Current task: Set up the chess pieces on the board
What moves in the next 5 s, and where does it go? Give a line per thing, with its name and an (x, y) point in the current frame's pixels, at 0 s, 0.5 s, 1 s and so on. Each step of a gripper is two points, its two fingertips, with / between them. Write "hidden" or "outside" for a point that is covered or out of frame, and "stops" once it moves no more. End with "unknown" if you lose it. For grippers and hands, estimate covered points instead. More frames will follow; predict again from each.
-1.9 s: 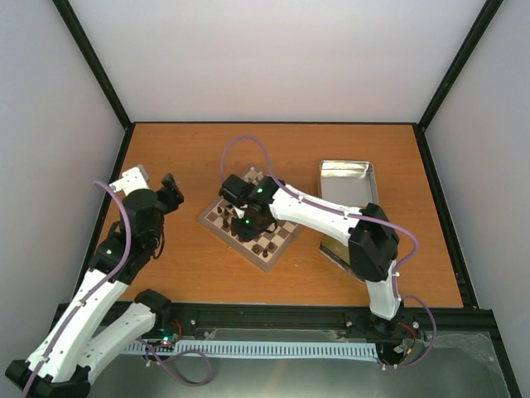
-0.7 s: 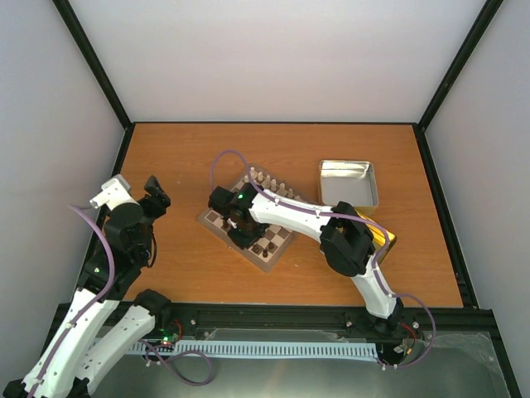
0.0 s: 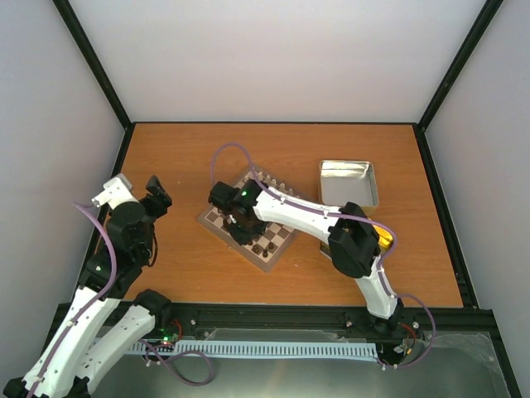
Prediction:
dark chess knight: hidden (254, 218) (254, 218) hidden hidden hidden hidden (253, 212) (250, 214) (248, 217) (242, 211)
robot's left gripper: (130, 192)/(156, 177) (137, 190)/(163, 177) (142, 189)/(168, 177) (144, 189)/(171, 177) (144, 189)/(171, 177) (144, 189)/(171, 177) (147, 189)/(174, 178) (206, 191)/(227, 188) (245, 201)/(254, 202) (248, 211)/(251, 214) (247, 216)/(248, 217)
robot's right gripper: (244, 240)/(252, 233) (259, 205)/(271, 203) (247, 213)/(262, 210) (253, 218)/(269, 213) (255, 224)/(271, 219) (263, 230)/(275, 226) (264, 227)/(269, 225) (259, 219)/(262, 216) (251, 219)/(254, 215) (246, 222)/(248, 218) (246, 225)/(250, 216)

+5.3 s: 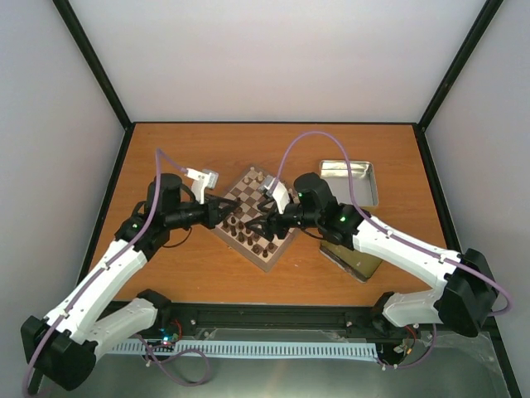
dark chess knight: (238, 203) hidden hidden hidden hidden (219, 221) stops
dark chess rook: (237, 203) (237, 203) (237, 203) (237, 203) (237, 203) (237, 203) hidden hidden hidden hidden (248, 201)
robot's left gripper: (235, 204)/(236, 205) (208, 208)/(210, 208) (213, 219)/(215, 219) (215, 217)/(219, 216) (213, 217)/(220, 216) (191, 196)/(205, 193) (176, 194)/(192, 189) (176, 196)/(193, 190) (181, 197)/(198, 192) (217, 199)/(234, 196) (240, 197)/(249, 195)
robot's right gripper: (246, 224)/(258, 208) (252, 217)/(269, 203) (253, 218)/(270, 203) (253, 219)/(270, 205) (253, 219)/(271, 206) (239, 205)/(257, 201) (233, 204)/(246, 202) (236, 204)/(244, 203) (247, 209)/(251, 208) (249, 201)/(253, 198) (244, 201)/(248, 198)

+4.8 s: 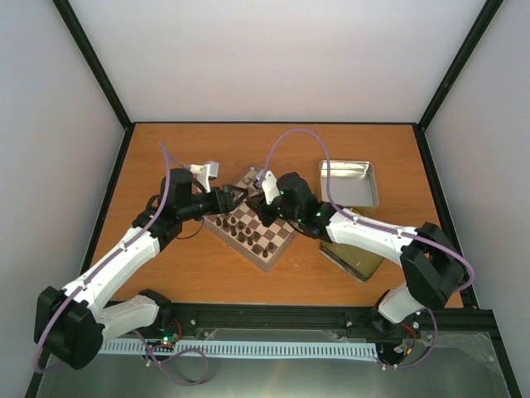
dark chess rook: (249, 200) (247, 202) (245, 203) (248, 196) (252, 185) (251, 183) (253, 187) (258, 196) hidden hidden hidden
robot's left gripper: (235, 195)/(248, 192) (243, 195)/(248, 194) (244, 194)/(245, 194) (246, 188)/(247, 187) (245, 177)/(245, 176) (244, 177)/(244, 176) (237, 178)/(238, 177) (196, 183)/(198, 182) (147, 176)/(149, 175) (127, 182)/(129, 180) (132, 183)/(134, 181)
robot's right gripper: (247, 203)/(251, 200) (243, 200)/(246, 197) (239, 204)/(251, 194) (250, 200)/(261, 196) (260, 187)/(261, 187) (256, 187)/(257, 188) (260, 190)/(261, 190) (258, 203)/(261, 202) (216, 211)/(219, 210) (203, 211)/(206, 210) (207, 215)/(210, 213)

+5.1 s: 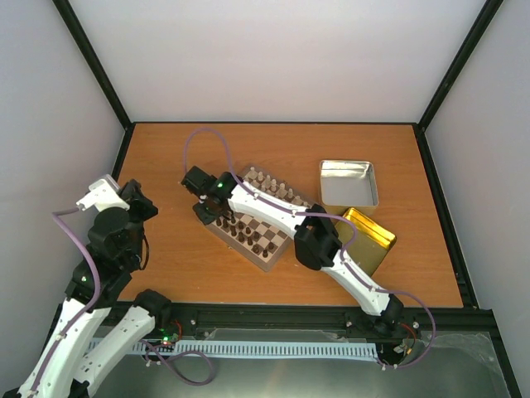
robot's left gripper: (131, 183)/(134, 182) (134, 184)/(137, 182) (135, 184)/(137, 183) (135, 184)/(138, 183) (137, 184)/(140, 183) (139, 184)/(141, 183) (162, 180)/(164, 179) (231, 187)/(233, 188) (266, 227)/(268, 228) (264, 237)/(266, 238) (265, 236)/(267, 238)
robot's right gripper: (208, 215)/(211, 213) (209, 218)/(214, 214) (208, 216)/(214, 212) (204, 212)/(211, 207) (206, 211)/(209, 209) (206, 213)/(211, 210) (207, 197)/(216, 192) (285, 197)/(297, 196) (301, 200)/(313, 201) stops

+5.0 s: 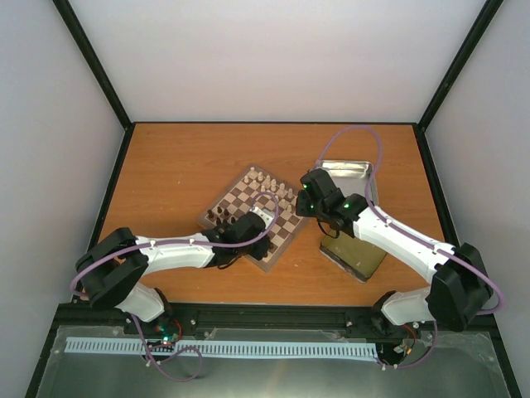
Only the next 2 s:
robot's left gripper: (265, 236)/(267, 238) (264, 234)/(268, 237) (254, 205)/(270, 212) (193, 184)/(227, 195) (126, 180)/(164, 183)
robot's right gripper: (299, 199)/(310, 200) (297, 200)/(309, 201) (300, 195)/(316, 197) (340, 197)/(363, 200) (392, 196)/(431, 202)

